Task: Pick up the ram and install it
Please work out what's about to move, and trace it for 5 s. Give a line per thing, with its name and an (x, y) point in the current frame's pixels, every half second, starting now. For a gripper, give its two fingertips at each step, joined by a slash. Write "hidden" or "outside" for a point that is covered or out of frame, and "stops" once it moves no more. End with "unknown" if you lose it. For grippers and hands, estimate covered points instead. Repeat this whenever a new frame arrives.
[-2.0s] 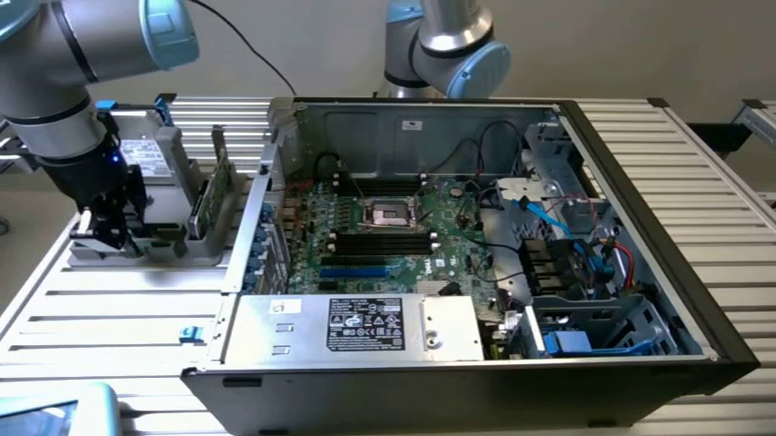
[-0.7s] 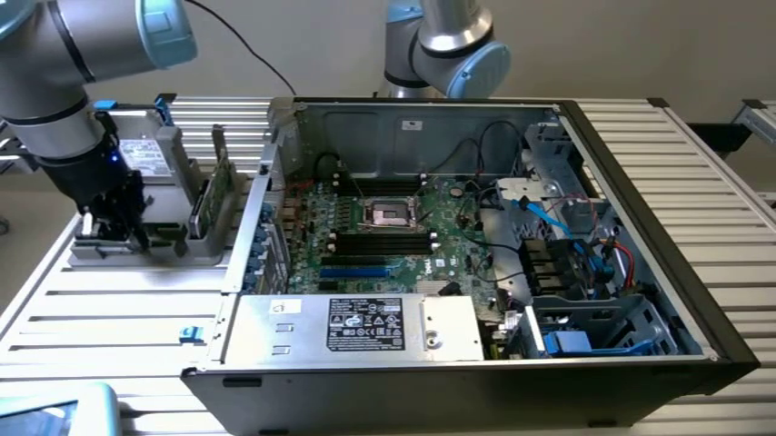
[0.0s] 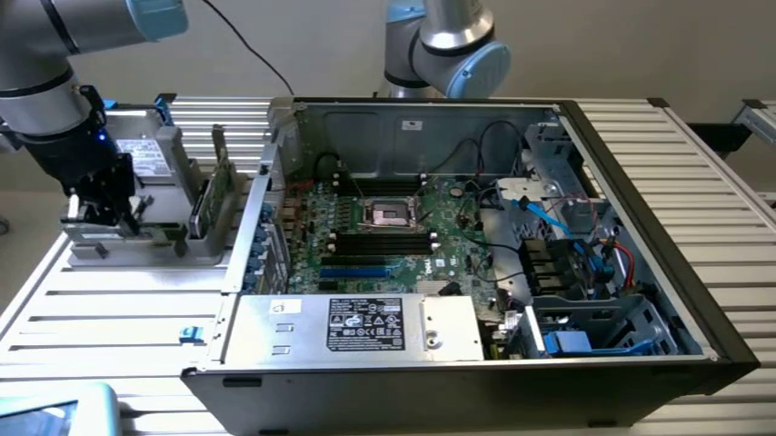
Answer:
green RAM stick: (116, 234) (108, 223) (103, 212) (102, 199) (102, 187) (101, 175) (103, 163) (114, 153) (128, 144) (146, 138) (165, 134)
gripper: (129, 231)/(129, 232) (122, 219)/(121, 221) (115, 208)/(114, 209) (109, 195)/(108, 197) (108, 182)/(107, 183) (112, 168)/(111, 169) (124, 160)/(123, 162) (134, 148)/(133, 149) (150, 139)/(149, 140) (168, 134)/(167, 136) (187, 130)/(187, 131)

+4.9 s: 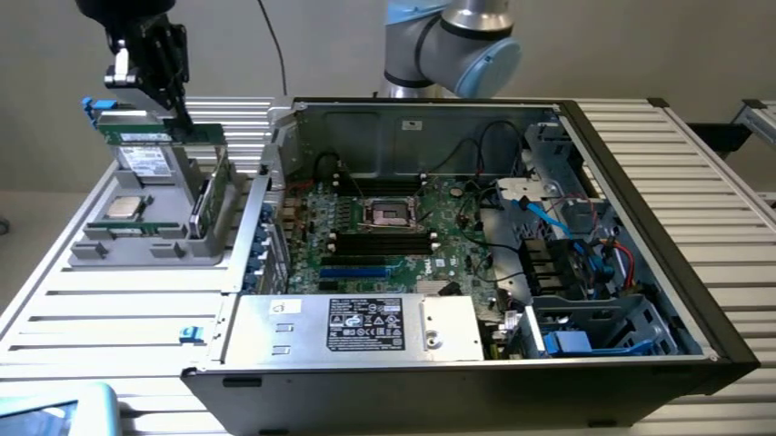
green RAM stick: (161, 134) (181, 132) (203, 132) (224, 132) (243, 133) (263, 133) (281, 133) (297, 133) (315, 133) (335, 131) (351, 131)
gripper: (184, 130)/(183, 132) (204, 128)/(203, 130) (224, 128)/(224, 129) (245, 128)/(245, 130) (266, 129)/(265, 130) (285, 129)/(285, 131) (302, 130)/(302, 131) (320, 129)/(320, 131) (340, 129)/(340, 130) (357, 127)/(357, 128) (372, 126)/(373, 128)

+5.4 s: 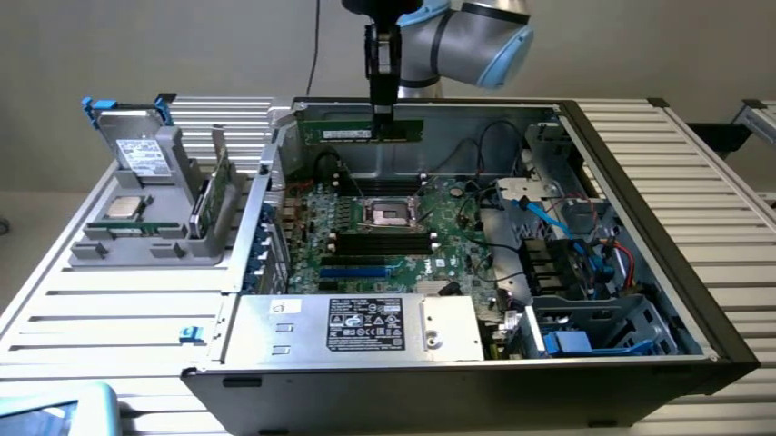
green RAM stick: (363, 131) (367, 130) (372, 130) (376, 130) (377, 130) (377, 131) (377, 132) (377, 137) (378, 143) (378, 149) (380, 156)
gripper: (383, 127)/(383, 128) (391, 127)/(392, 128) (394, 126)/(394, 127) (395, 126)/(395, 127) (395, 126)/(395, 127) (395, 127)/(395, 128) (395, 128)/(395, 130) (395, 133)/(395, 134) (395, 139)/(395, 141) (396, 146)/(396, 147) (398, 151)/(398, 153)

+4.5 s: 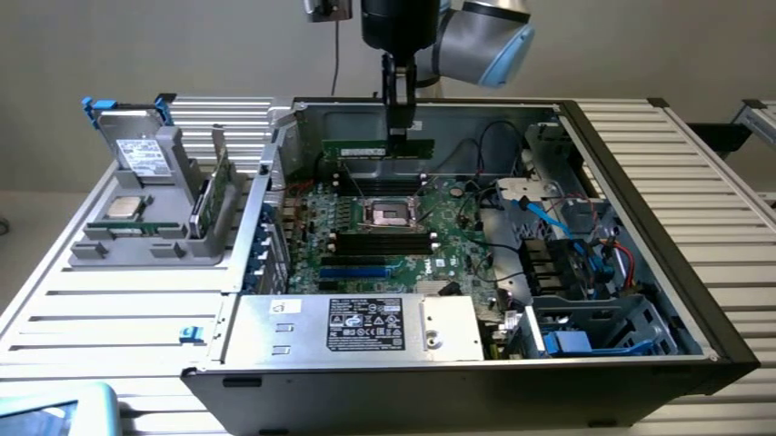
green RAM stick: (378, 149) (380, 156) (381, 160) (381, 164) (383, 170) (384, 177) (385, 185) (386, 190) (386, 195) (386, 200) (387, 204)
gripper: (396, 146)/(396, 147) (398, 151)/(398, 153) (399, 157)/(399, 158) (399, 159)/(399, 161) (399, 166)/(399, 168) (401, 173)/(401, 175) (402, 181)/(402, 182) (403, 188)/(403, 189) (404, 193)/(404, 195) (404, 198)/(404, 199) (404, 202)/(404, 204)

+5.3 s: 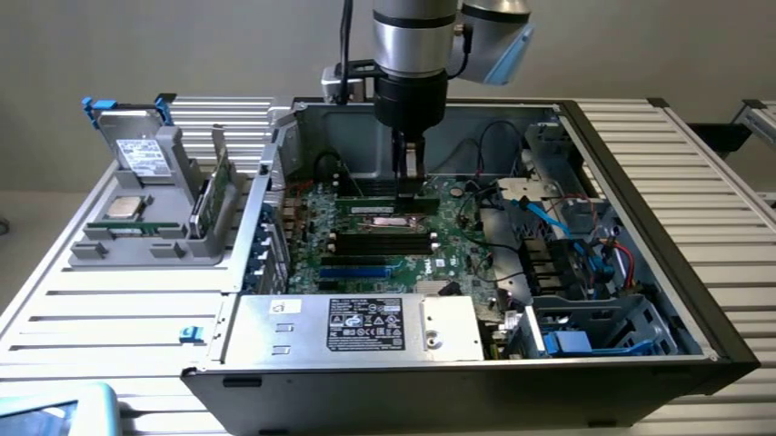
green RAM stick: (387, 207) (387, 209) (387, 211) (387, 214) (386, 217) (386, 221) (386, 226) (385, 228) stops
gripper: (404, 204)/(404, 206) (404, 205)/(404, 206) (404, 206)/(404, 207) (403, 209)/(403, 211) (403, 214)/(403, 216) (402, 219)/(402, 220) (402, 224)/(402, 225) (401, 228)/(402, 230) stops

